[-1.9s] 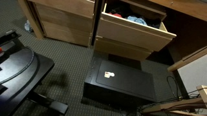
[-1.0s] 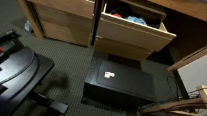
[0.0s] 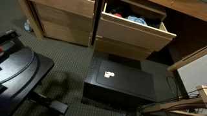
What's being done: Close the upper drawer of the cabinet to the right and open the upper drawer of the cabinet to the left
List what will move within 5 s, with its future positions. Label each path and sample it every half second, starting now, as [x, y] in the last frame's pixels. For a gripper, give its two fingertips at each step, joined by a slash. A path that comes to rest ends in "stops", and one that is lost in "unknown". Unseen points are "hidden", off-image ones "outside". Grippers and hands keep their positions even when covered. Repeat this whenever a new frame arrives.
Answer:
wooden drawer with red and blue clothes: [134, 28] [134, 28] [134, 28] [134, 28] [134, 28] [134, 28] [134, 28] [134, 27] [134, 24] [134, 20] [133, 19]
black robot gripper: outside outside outside [110, 32]/[112, 27] [116, 38]/[117, 34] [121, 41]/[122, 36] [121, 40]/[121, 34] [116, 37]/[115, 30] [102, 26]/[101, 19] [102, 23]/[101, 17] [102, 18]/[99, 17]

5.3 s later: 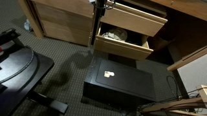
black robot gripper: [102, 15]/[98, 17] [105, 18]/[103, 20] [109, 22]/[109, 23] [109, 16]/[109, 15] [110, 11]/[109, 10] [111, 16]/[112, 14] [110, 15]/[112, 14] [105, 10]/[107, 8] [106, 8]/[107, 7] [108, 12]/[111, 11] [111, 14]/[113, 12]

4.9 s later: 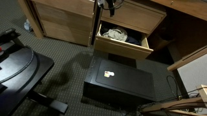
black robot gripper: [111, 16]/[113, 15] [109, 6]/[112, 4] [107, 5]/[109, 3] [105, 4]/[107, 3] [105, 3]/[107, 2] [103, 4]/[105, 2] [102, 4]/[104, 2] [99, 3]/[101, 1] [97, 4]/[99, 2] [95, 5]/[97, 3] [94, 6]/[96, 4]

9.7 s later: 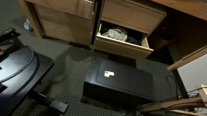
black robot gripper: outside outside [105, 2]/[106, 1] outside outside outside outside outside [86, 3]/[87, 2] [86, 4]/[88, 2] [87, 7]/[89, 3]

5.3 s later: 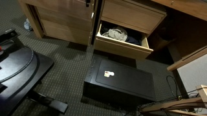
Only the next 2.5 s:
plain wooden drawer: [61, 7] [61, 7] [61, 7] [60, 8] [58, 9] [56, 10]
black robot gripper: [87, 7]/[89, 3] [87, 5]/[88, 1] [87, 4]/[88, 1] [88, 6]/[89, 2] [90, 9]/[91, 3] [91, 9]/[92, 4]

